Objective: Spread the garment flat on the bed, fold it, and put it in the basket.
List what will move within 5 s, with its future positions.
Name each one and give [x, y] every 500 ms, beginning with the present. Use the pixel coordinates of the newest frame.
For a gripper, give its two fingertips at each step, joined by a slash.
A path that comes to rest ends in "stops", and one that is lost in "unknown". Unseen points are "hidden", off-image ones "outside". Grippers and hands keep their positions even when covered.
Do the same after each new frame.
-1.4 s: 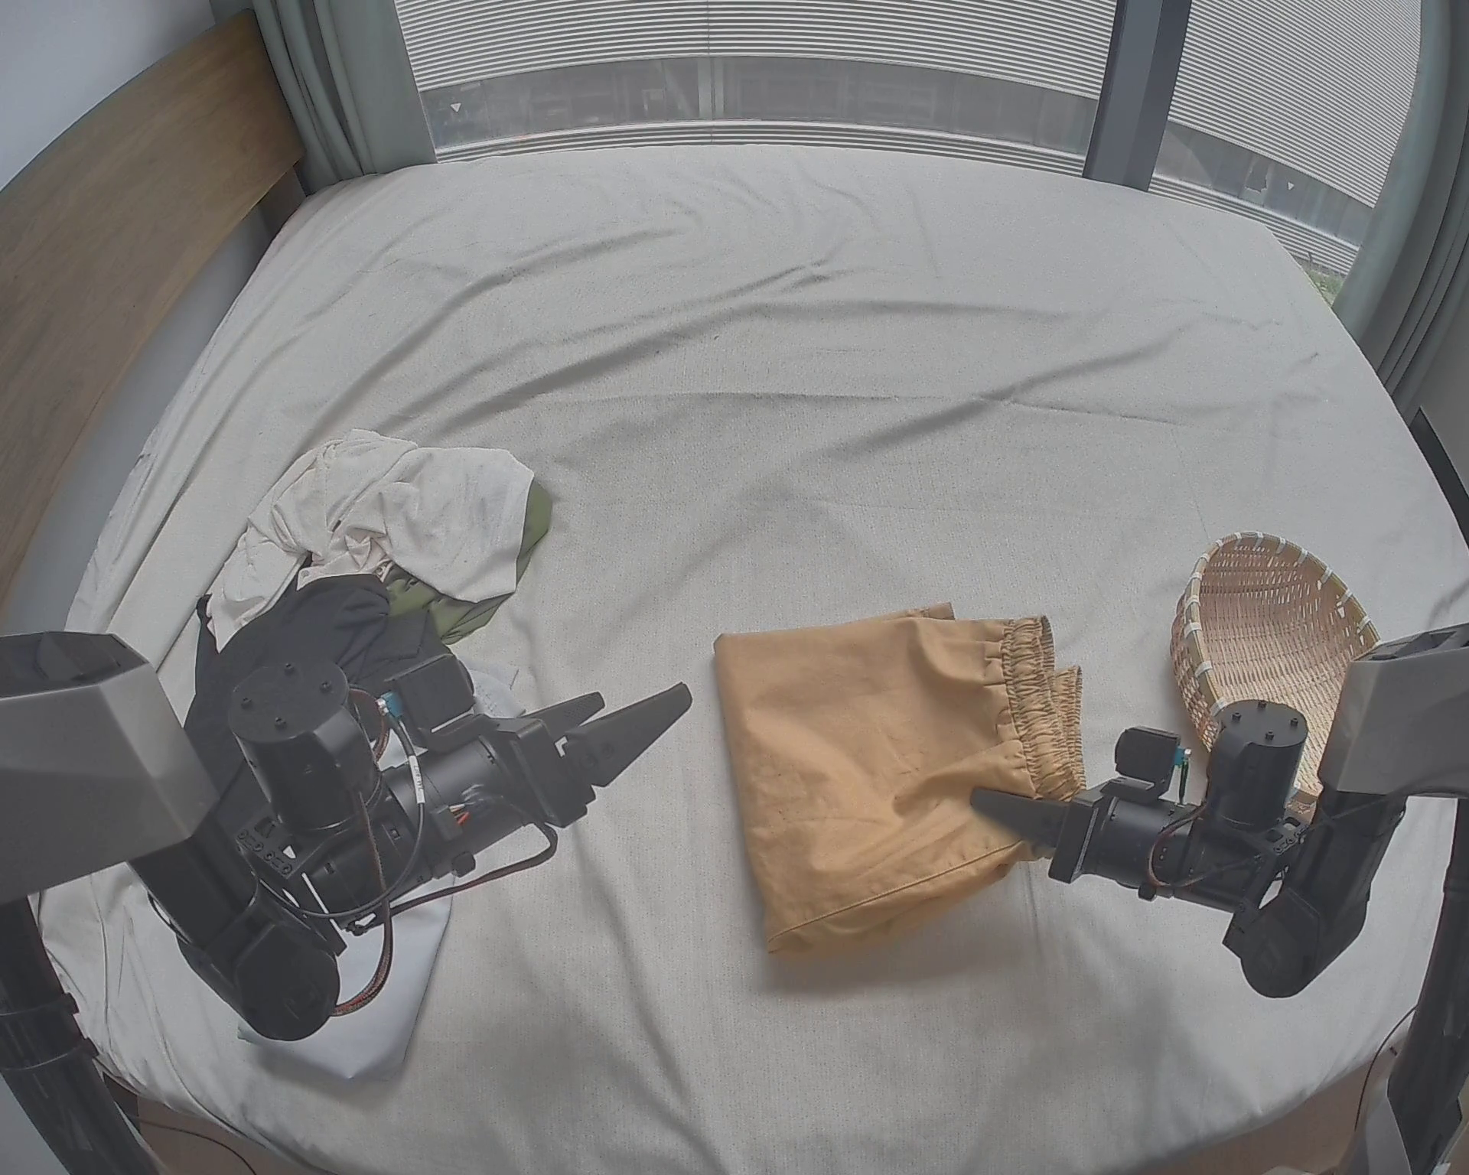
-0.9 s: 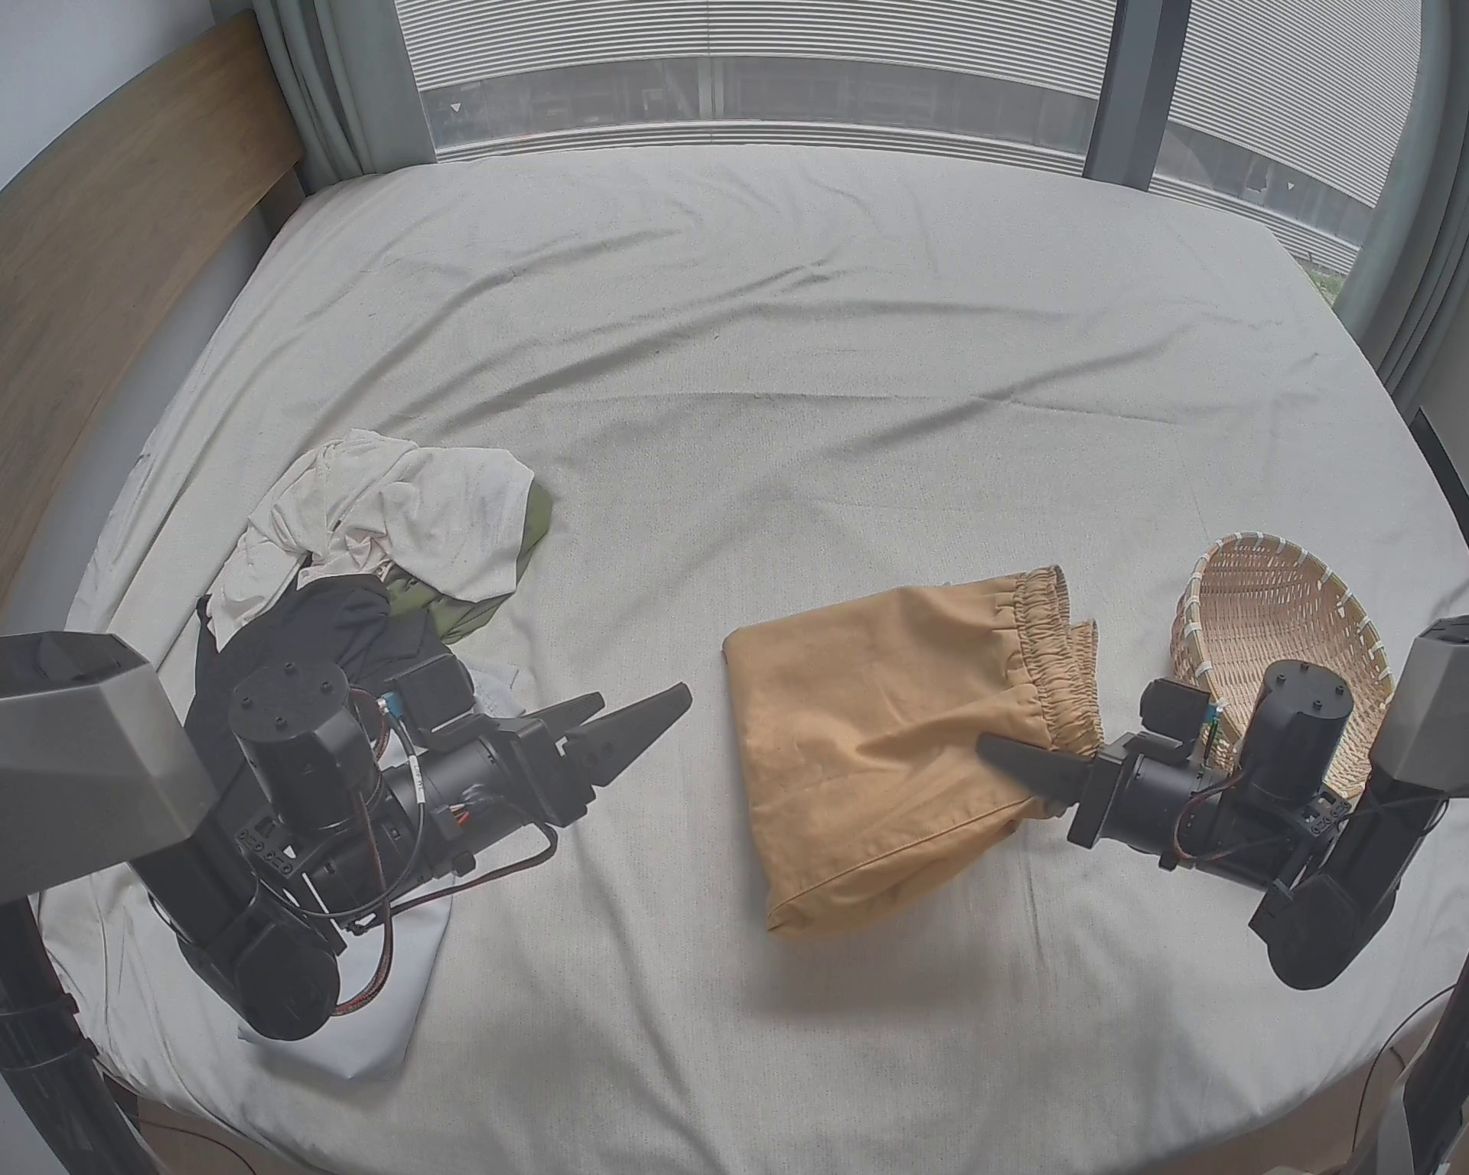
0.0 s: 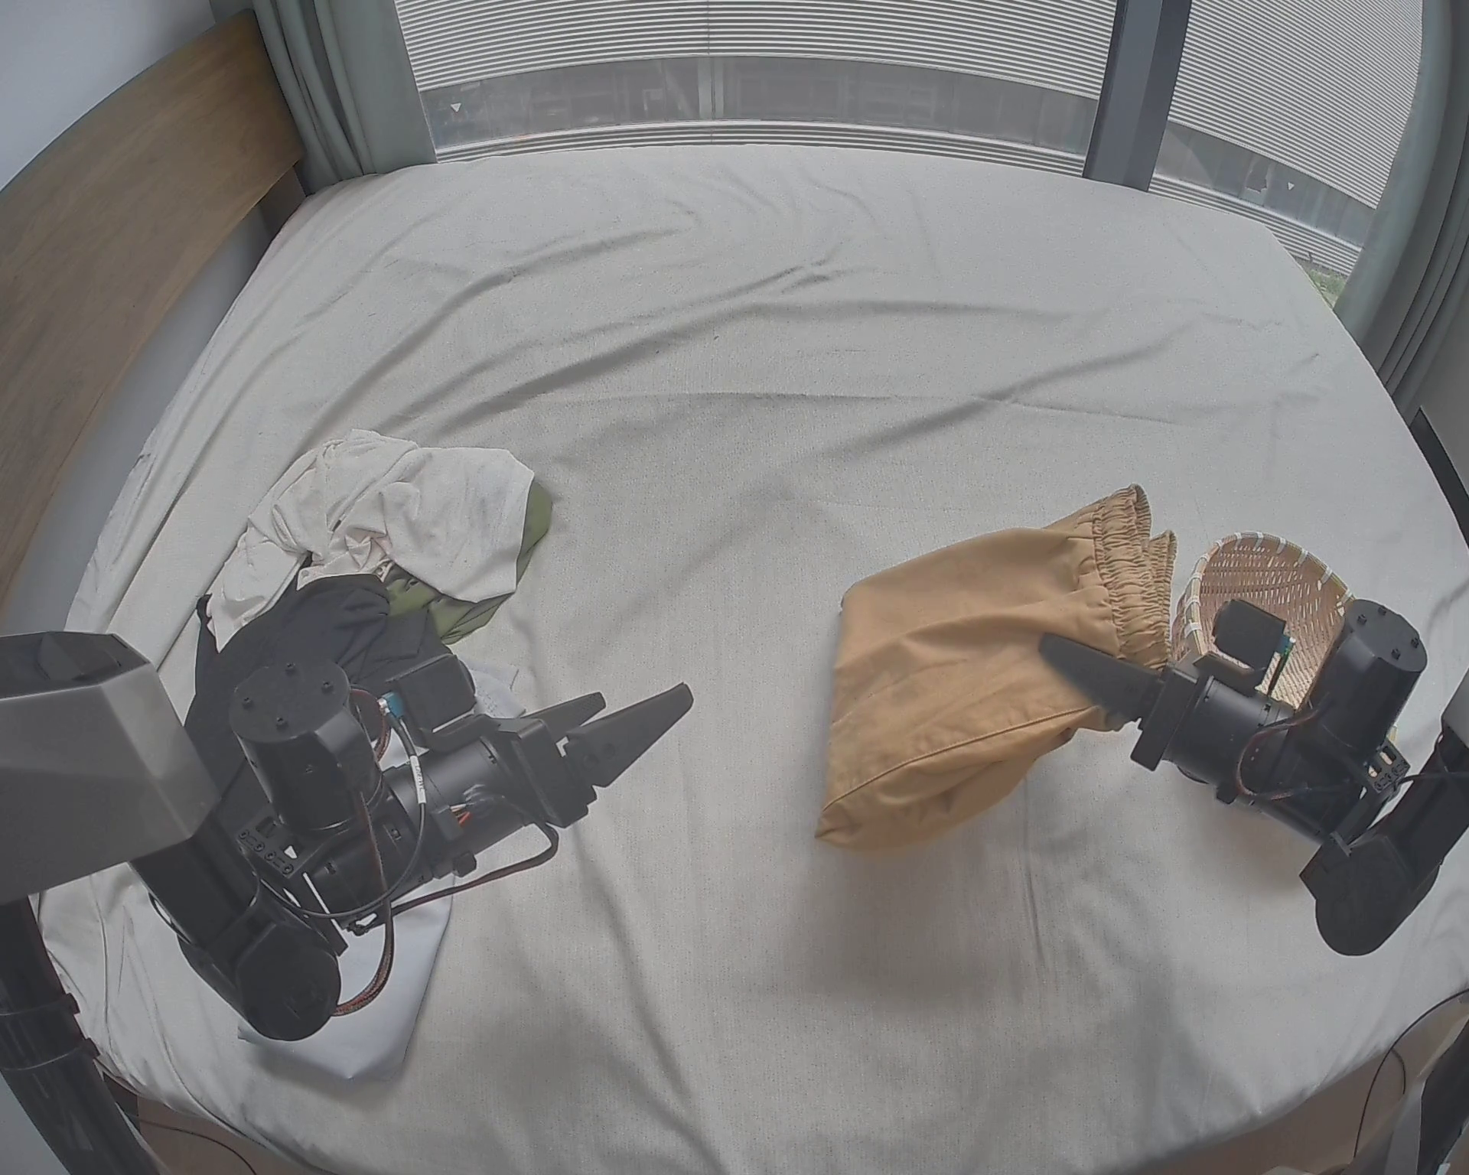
folded tan shorts: [992, 661] [1060, 608] [1144, 546] [1224, 527] [1292, 539] [1307, 561] [1293, 581] [1285, 608] [1283, 656] stops
robot's left gripper: [600, 698]/[684, 695] [600, 697]/[684, 695] [600, 696]/[684, 694] [600, 697]/[685, 695] [602, 699]/[687, 698] [607, 702]/[691, 701] [608, 701]/[693, 700] [608, 701]/[693, 700] [611, 699]/[696, 699] [585, 645]/[668, 639] [399, 653]/[452, 658]
robot's right gripper: [1056, 627]/[1065, 625] [1129, 557]/[1137, 557] [1213, 490]/[1220, 491] [1310, 472]/[1320, 472] [1344, 520]/[1356, 518] [1350, 549]/[1361, 549] [1329, 564]/[1376, 563] [1342, 538]/[1398, 537] [1305, 517]/[1363, 505] [1161, 640]/[1227, 590] [1219, 744]/[1276, 681]

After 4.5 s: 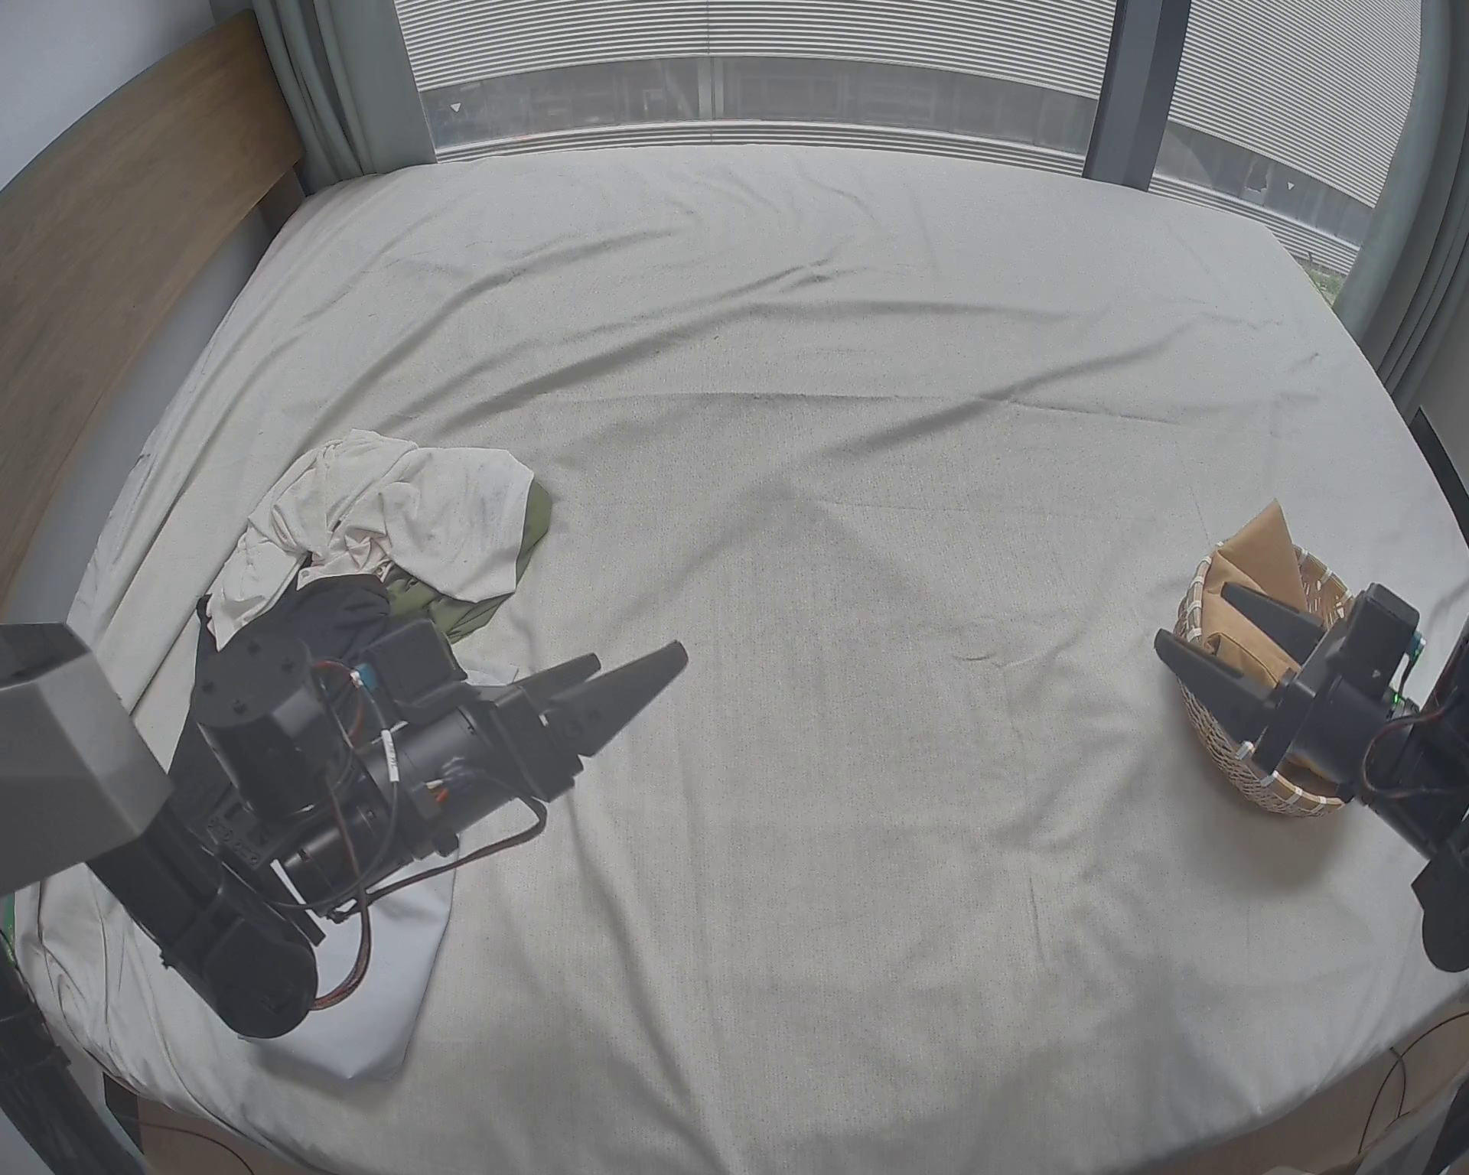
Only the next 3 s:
robot's left gripper: [585, 645]/[668, 639] [399, 653]/[452, 658] [253, 757]/[273, 791] [170, 960]/[225, 1034] [76, 973]/[171, 1036] [54, 976]/[152, 1026] [69, 983]/[175, 1048]
robot's right gripper: [1161, 640]/[1227, 590] [1219, 744]/[1276, 681] [1317, 936]/[1363, 849] [1355, 987]/[1428, 925] [1396, 966]/[1467, 921] [1403, 965]/[1467, 913] [1384, 981]/[1461, 927]

